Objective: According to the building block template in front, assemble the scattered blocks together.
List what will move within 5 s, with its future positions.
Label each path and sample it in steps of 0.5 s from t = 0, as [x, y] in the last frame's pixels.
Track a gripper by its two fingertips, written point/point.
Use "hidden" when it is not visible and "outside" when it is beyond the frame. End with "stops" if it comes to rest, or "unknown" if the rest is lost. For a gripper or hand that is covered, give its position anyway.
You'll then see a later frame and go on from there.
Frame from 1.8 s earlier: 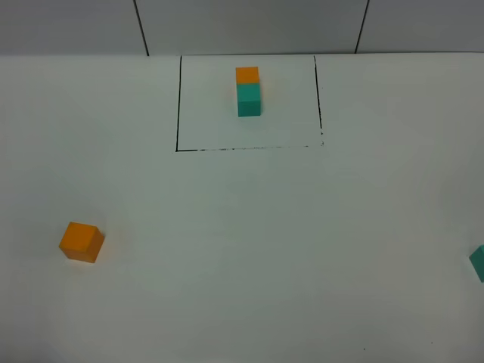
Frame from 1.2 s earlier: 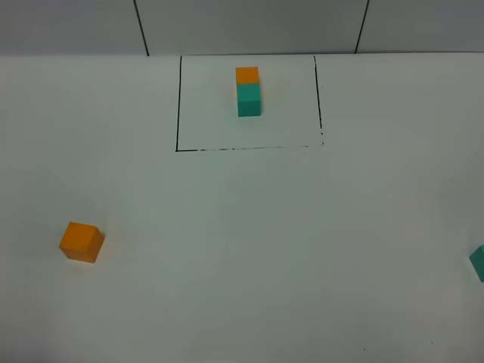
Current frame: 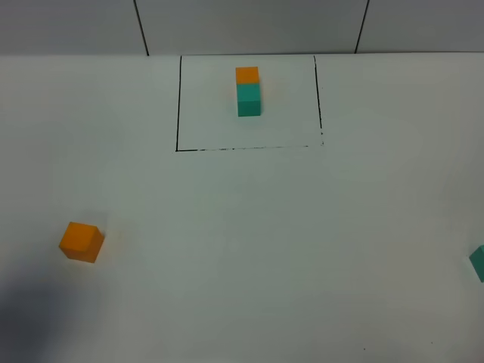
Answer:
orange cube: [82, 242] [82, 242] [82, 242] [82, 242] [82, 238] [84, 229] [128, 214] [190, 197] [242, 182] [244, 184] [245, 184]
left gripper: outside outside [97, 243]/[26, 237] [107, 242]/[39, 236] [110, 248]/[53, 240] [103, 242]/[63, 231] [140, 230]/[115, 214] [194, 216]/[184, 193] [240, 205]/[242, 176] stops

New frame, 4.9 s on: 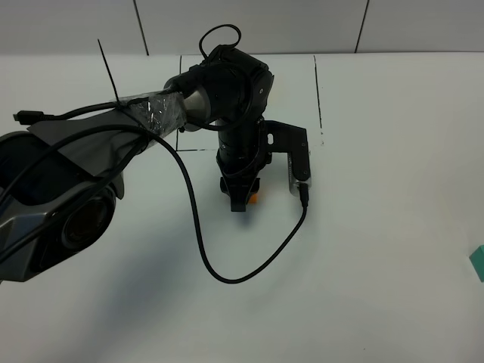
left gripper: [238, 210]/[244, 180] [244, 189]/[244, 161] [249, 168]/[244, 142] [183, 127]/[166, 107] [81, 112]/[58, 98] outside outside outside outside outside outside

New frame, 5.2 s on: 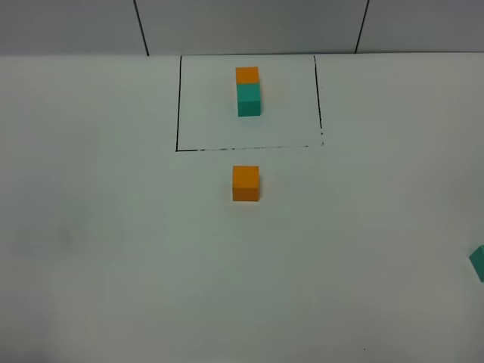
teal cube: [482, 263] [482, 263] [482, 263] [482, 263] [482, 263] [482, 263] hidden hidden hidden [359, 187] [309, 182]
right gripper: outside outside [482, 286]/[458, 269] [482, 286]/[459, 271] [482, 280]/[461, 267] [482, 286]/[465, 274] [482, 289]/[464, 278] [482, 288]/[468, 278] [465, 270]/[460, 257] [366, 207]/[365, 178] [317, 200]/[314, 172]

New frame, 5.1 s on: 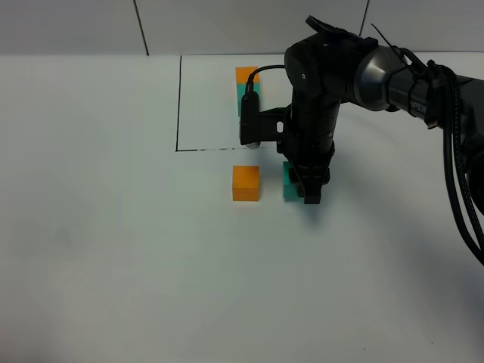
teal cube: [296, 181] [285, 183] [281, 185] [280, 184] [279, 184] [274, 184] stops
right gripper: [306, 198]/[302, 170] [294, 201]/[291, 173] [290, 204]/[287, 175] [288, 203]/[285, 175] [287, 203]/[284, 175] [284, 204]/[281, 175] [284, 204]/[281, 175] [283, 204]/[280, 175] [283, 205]/[280, 175] [300, 206]/[293, 180] [338, 210]/[323, 189]

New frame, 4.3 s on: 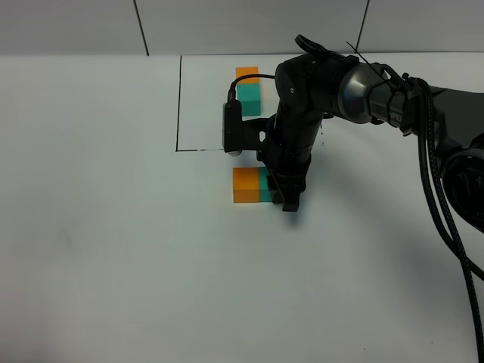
right gripper: [283, 205]/[280, 175] [321, 208]/[310, 185] [360, 211]/[340, 195] [379, 211]/[356, 198] [322, 195]/[312, 174] [276, 203]/[275, 167] [266, 210]/[266, 168] [262, 211]/[262, 169] [263, 202]/[260, 175] [278, 177]/[256, 174] [289, 173]/[256, 178]

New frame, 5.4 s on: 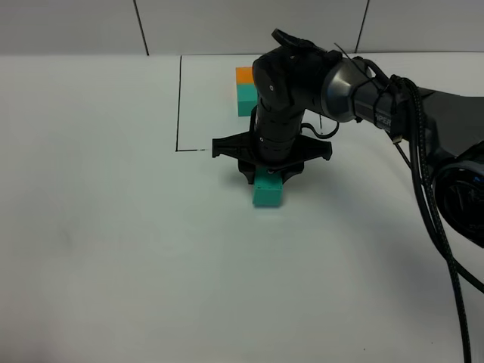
right gripper: [283, 182]/[251, 183] [278, 186]/[247, 187] [278, 188]/[248, 189] [279, 188]/[248, 191] [293, 194]/[229, 196] [352, 146]/[285, 145] [417, 111]/[346, 107] [480, 122]/[423, 118] outside outside outside

